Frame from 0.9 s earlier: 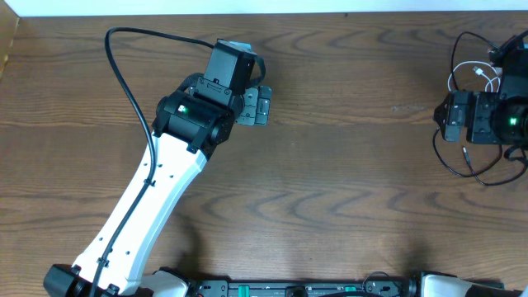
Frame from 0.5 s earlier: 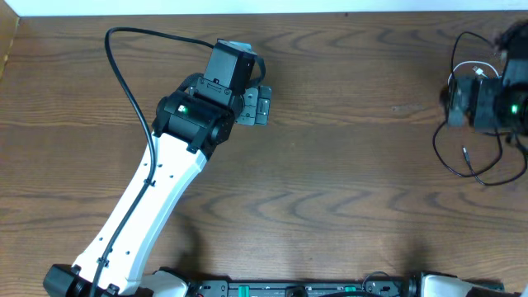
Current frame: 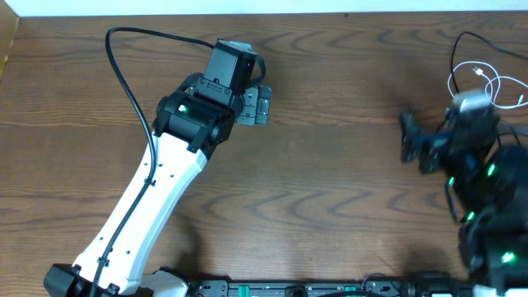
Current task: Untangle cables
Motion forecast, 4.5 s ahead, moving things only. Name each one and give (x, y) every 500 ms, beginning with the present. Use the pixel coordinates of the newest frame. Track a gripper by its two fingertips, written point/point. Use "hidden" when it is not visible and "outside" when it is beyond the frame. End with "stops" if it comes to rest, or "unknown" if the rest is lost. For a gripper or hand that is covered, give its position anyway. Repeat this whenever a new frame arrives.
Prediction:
robot's left gripper: (212, 90)/(259, 98) (212, 90)/(259, 98) (212, 90)/(259, 98) (212, 90)/(259, 98) (212, 90)/(259, 98) (173, 79)/(220, 78) (144, 140)/(188, 135) (148, 170)/(188, 163) stops
robot's right gripper: (401, 116)/(455, 105) (379, 163)/(425, 152) (373, 174)/(416, 164) (376, 171)/(421, 162) stops

